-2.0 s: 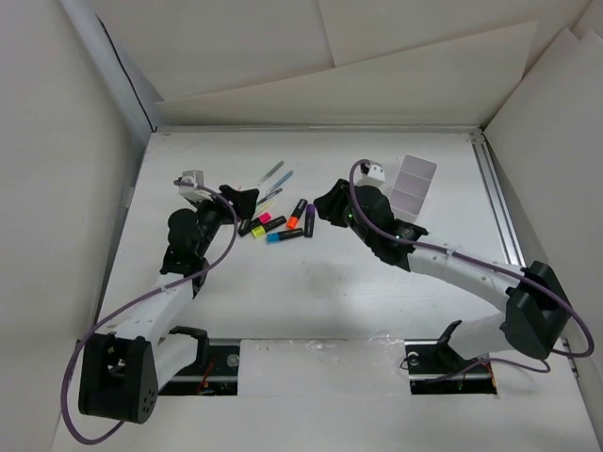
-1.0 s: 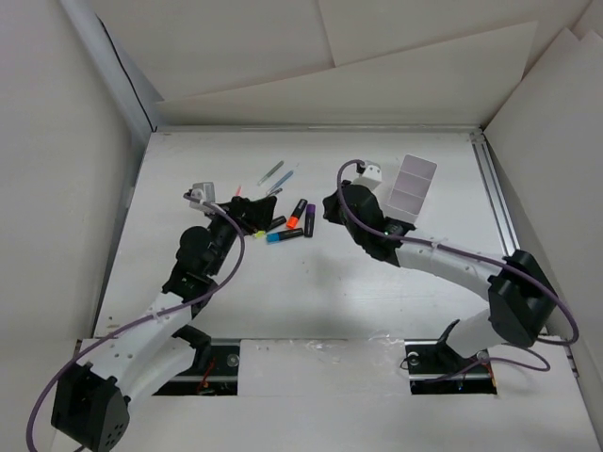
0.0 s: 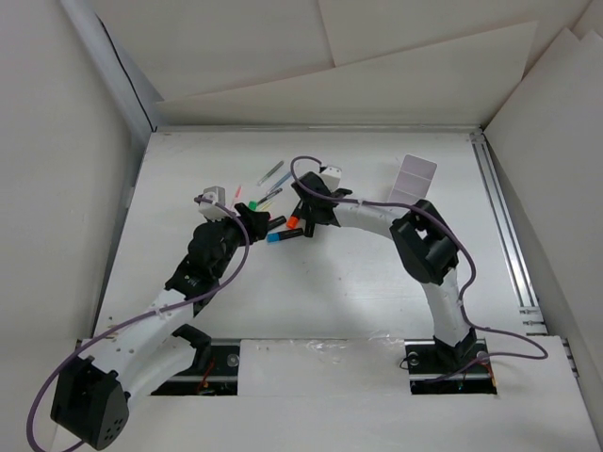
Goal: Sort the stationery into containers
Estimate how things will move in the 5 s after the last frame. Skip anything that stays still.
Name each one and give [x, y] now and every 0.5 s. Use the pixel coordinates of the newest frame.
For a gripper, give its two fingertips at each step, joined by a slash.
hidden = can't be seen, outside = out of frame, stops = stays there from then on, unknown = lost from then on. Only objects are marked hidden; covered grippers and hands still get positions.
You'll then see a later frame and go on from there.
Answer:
purple-capped highlighter: [310, 220] hidden hidden hidden hidden hidden hidden hidden hidden [424, 173] [424, 173]
left gripper: [269, 214]/[266, 232] [275, 216]/[268, 234] [281, 218]/[270, 237] [285, 219]/[271, 239] [285, 219]/[271, 239] [285, 219]/[271, 239] [285, 219]/[271, 239] [285, 219]/[271, 239] [280, 219]/[270, 239] [272, 219]/[266, 237] [273, 219]/[268, 238]
right gripper: [302, 217]/[317, 221] [343, 192]/[356, 199] [383, 167]/[395, 178] [414, 152]/[424, 163] [425, 151]/[437, 156] [432, 151]/[445, 151] [424, 155]/[436, 154] [416, 158]/[427, 157] [375, 170]/[387, 171] [294, 193]/[309, 198] [291, 194]/[308, 200]

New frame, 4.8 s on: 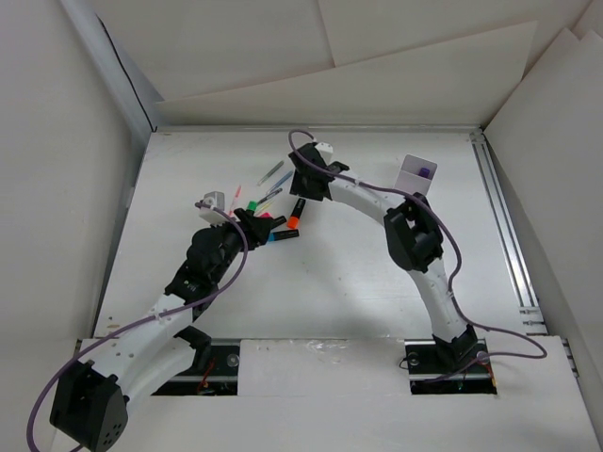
orange-capped highlighter: [297, 214] [297, 214] [297, 214] [297, 213] [298, 213] [302, 211] [307, 209] [313, 207] [318, 205] [323, 203] [328, 201]
right gripper: [291, 193]/[307, 199] [292, 197]/[308, 202] [296, 198]/[313, 203] [305, 195]/[322, 201] [315, 193]/[331, 199] [319, 191]/[336, 198] [322, 189]/[339, 196] [326, 187]/[343, 195] [329, 186]/[346, 193] [332, 184]/[349, 192] [336, 183]/[352, 191]

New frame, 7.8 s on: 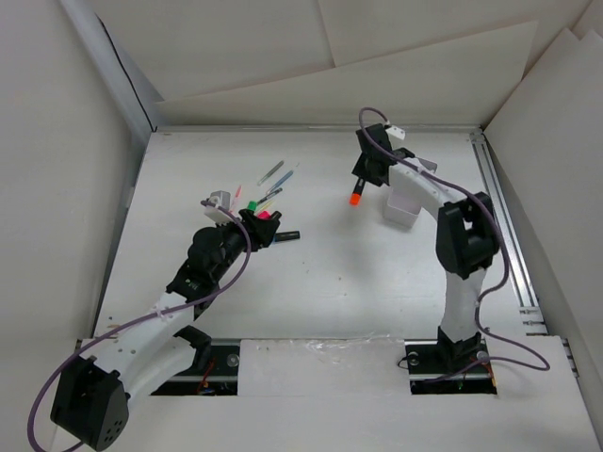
orange-capped highlighter: [358, 190] [358, 191] [358, 192] [357, 195] [358, 200] hidden hidden hidden hidden hidden [406, 169]
right gripper: [354, 173]/[370, 183] [351, 176]/[371, 185] [353, 178]/[372, 187] [351, 183]/[371, 191] [351, 189]/[368, 197] [406, 151]/[420, 154] [438, 141]/[453, 138] [430, 151]/[443, 142] [423, 156]/[436, 146] [410, 161]/[422, 154] [323, 173]/[335, 185]

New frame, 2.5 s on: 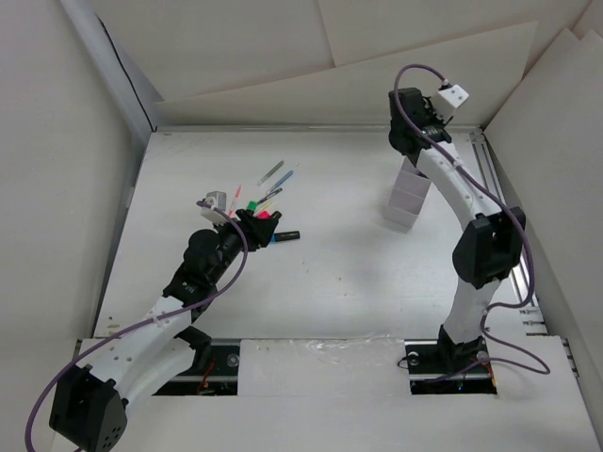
left gripper: [280, 214]/[270, 239] [280, 214]/[270, 239] [280, 214]/[271, 239] [280, 214]/[271, 239] [280, 214]/[271, 239] [277, 215]/[265, 238] [245, 215]/[241, 239] [240, 217]/[238, 240] [243, 217]/[241, 240] stops
right gripper: [407, 151]/[421, 153] [438, 142]/[453, 138] [430, 151]/[443, 143] [423, 156]/[435, 146] [410, 161]/[421, 154] [322, 173]/[333, 186] [279, 212]/[291, 220] [256, 223]/[269, 234] [252, 226]/[268, 237] [267, 236]/[285, 239] [270, 249]/[288, 243]

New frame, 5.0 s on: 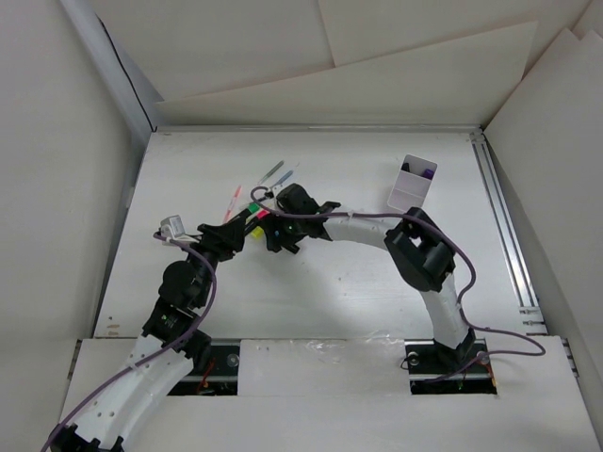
left gripper: [246, 218]/[243, 241] [239, 217]/[237, 241] [241, 217]/[239, 241] [243, 216]/[242, 241] [246, 216]/[244, 240] [248, 216]/[247, 240] [251, 216]/[250, 240] [253, 216]/[253, 239] [256, 216]/[255, 239] [259, 216]/[258, 239] [261, 216]/[261, 239]
right gripper: [270, 250]/[288, 243] [269, 239]/[285, 235] [271, 232]/[287, 228] [272, 224]/[289, 222] [273, 217]/[291, 215] [274, 209]/[293, 208] [276, 202]/[295, 202] [277, 194]/[297, 195] [278, 186]/[299, 189] [280, 179]/[301, 182] [281, 171]/[303, 175]

